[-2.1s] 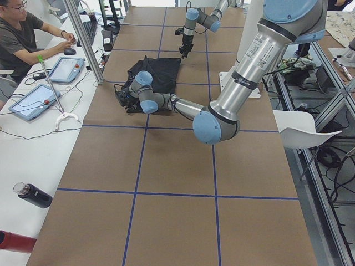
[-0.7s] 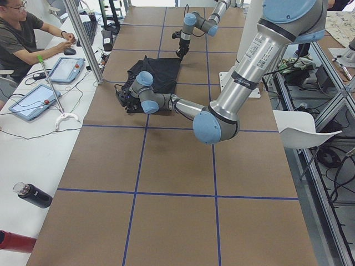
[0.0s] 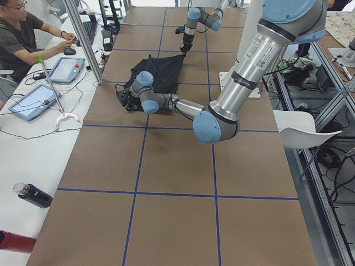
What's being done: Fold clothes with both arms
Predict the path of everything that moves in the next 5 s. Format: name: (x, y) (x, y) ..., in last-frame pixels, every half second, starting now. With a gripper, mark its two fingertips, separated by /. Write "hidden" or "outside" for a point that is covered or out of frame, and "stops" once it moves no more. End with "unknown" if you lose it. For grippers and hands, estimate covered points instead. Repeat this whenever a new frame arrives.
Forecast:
black t-shirt: (155, 83) (169, 77) (178, 76) (185, 75) (186, 75) (186, 75) (186, 75) (186, 75) (186, 75) (186, 75) (181, 77)
robot's left gripper: (127, 108)/(125, 104) (128, 103)/(125, 99) (135, 97)/(132, 93) (149, 94)/(147, 90) (172, 98)/(168, 94) (179, 102)/(175, 97) (182, 102)/(179, 98) (187, 103)/(183, 99) (186, 103)/(184, 101) (184, 100)/(184, 100) (172, 95)/(172, 95)
robot's right gripper: (185, 57)/(185, 57) (203, 56)/(203, 56) (221, 58)/(221, 58) (226, 59)/(227, 58) (203, 53)/(210, 50) (182, 50)/(189, 48) (177, 52)/(185, 50) stops

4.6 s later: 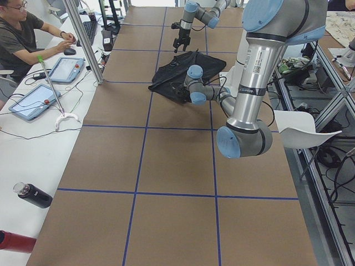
black t-shirt: (186, 75) (180, 77) (174, 79) (168, 81) (164, 82) stops
robot's left gripper: (184, 100)/(184, 100) (170, 94)/(170, 94) (146, 92)/(146, 92) (129, 90)/(129, 90) (124, 90)/(123, 89) (131, 97)/(130, 89) (139, 99)/(139, 90) (145, 100)/(144, 91) stops
robot's right gripper: (177, 53)/(184, 51) (177, 52)/(184, 50) (176, 51)/(184, 50) (176, 51)/(184, 50) (176, 51)/(184, 50) (178, 56)/(185, 54) (189, 64)/(191, 60) (193, 67)/(191, 61) (195, 70)/(192, 66) (194, 72)/(192, 68) (194, 73)/(192, 69)

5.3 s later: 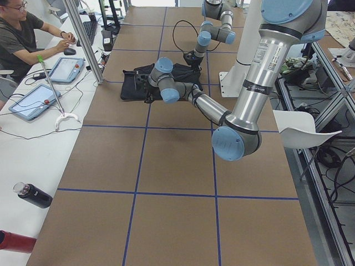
robot's right gripper: (194, 73)/(193, 69) (194, 72)/(194, 71) (192, 68)/(192, 68) (195, 62)/(195, 62) (197, 63)/(196, 62) (197, 65)/(194, 57) (190, 67)/(188, 58) (183, 70)/(181, 61) (178, 68)/(176, 59) (176, 65)/(173, 56) (176, 62)/(174, 53)

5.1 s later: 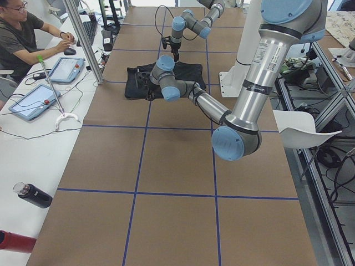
robot's right gripper: (176, 61)/(174, 53) (172, 66)/(171, 57) (164, 70)/(164, 61) (160, 66)/(159, 57) (170, 61)/(172, 54) (179, 64)/(185, 59) (184, 67)/(192, 64) (187, 66)/(195, 64) (189, 67)/(197, 64) stops

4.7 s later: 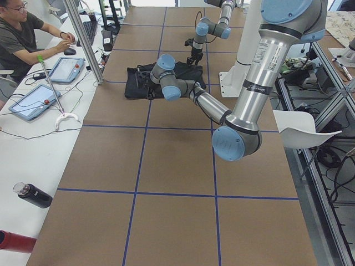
robot's left gripper: (147, 98)/(146, 89) (147, 98)/(146, 89) (147, 98)/(146, 88) (149, 95)/(147, 86) (168, 89)/(164, 80) (191, 95)/(186, 87) (197, 99)/(192, 91) (201, 97)/(196, 89) (207, 98)/(202, 91) stops

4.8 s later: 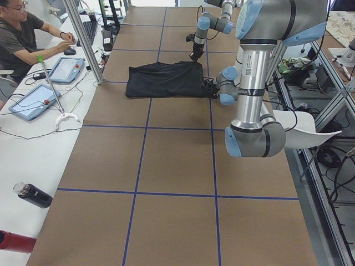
black t-shirt: (166, 80) (166, 80) (167, 80) (167, 79) (172, 78) (178, 77) (175, 78) (171, 79) (167, 80) (162, 82) (158, 82)
robot's left gripper: (208, 96)/(204, 90) (207, 97)/(204, 91) (205, 93)/(204, 93) (206, 89)/(206, 89) (214, 81)/(214, 81) (217, 70)/(217, 70) (198, 65)/(197, 64) (181, 69)/(180, 69) (170, 73)/(169, 73) (157, 81)/(157, 80) (140, 88)/(140, 88)
robot's right gripper: (195, 63)/(195, 63) (195, 63)/(196, 63) (195, 63)/(196, 63) (195, 63)/(196, 63) (199, 58)/(200, 58) (203, 53)/(204, 53) (192, 50)/(193, 49) (177, 52)/(178, 52) (169, 57)/(169, 57) (161, 62)/(162, 62) (150, 65)/(151, 64)

